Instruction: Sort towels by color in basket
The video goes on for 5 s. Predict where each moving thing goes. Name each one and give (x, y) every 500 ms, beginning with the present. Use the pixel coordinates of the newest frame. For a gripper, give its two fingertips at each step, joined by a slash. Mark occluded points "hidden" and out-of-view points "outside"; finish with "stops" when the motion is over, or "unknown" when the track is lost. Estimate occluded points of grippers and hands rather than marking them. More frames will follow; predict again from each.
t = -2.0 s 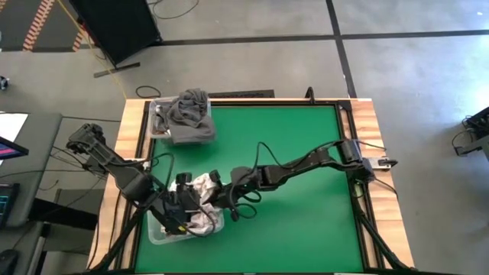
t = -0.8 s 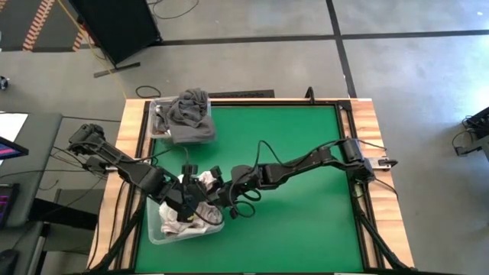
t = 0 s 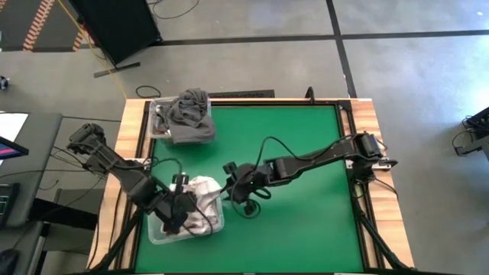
robot's left gripper: (191, 205)/(191, 205) (184, 211)/(184, 211) (185, 211)/(185, 213) (184, 202)/(183, 212) (200, 183)/(199, 194) (199, 192)/(198, 203) (196, 197)/(195, 208) (196, 197)/(195, 208) (187, 178)/(186, 190) (172, 152)/(173, 164) (172, 148)/(174, 158)
robot's right gripper: (223, 200)/(220, 193) (227, 194)/(224, 187) (227, 196)/(224, 189) (227, 196)/(224, 189) (226, 196)/(223, 189) (228, 198)/(224, 190) (228, 197)/(225, 190) (230, 196)/(227, 189) (242, 190)/(239, 183) (267, 176)/(265, 168) (283, 168)/(282, 160)

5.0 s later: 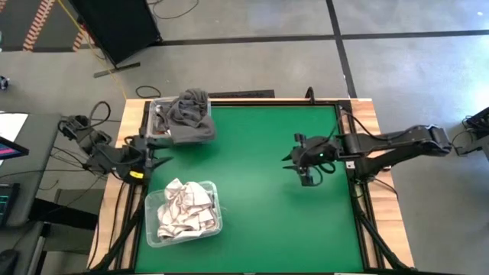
robot's left gripper: (172, 148)/(174, 158) (165, 133)/(170, 141) (171, 138)/(175, 145) (175, 141)/(181, 147) (180, 146)/(185, 154) stops
robot's right gripper: (283, 168)/(282, 160) (287, 163)/(286, 156) (293, 156)/(293, 149) (298, 150)/(298, 143) (300, 150)/(300, 143) (300, 153)/(300, 147) stops

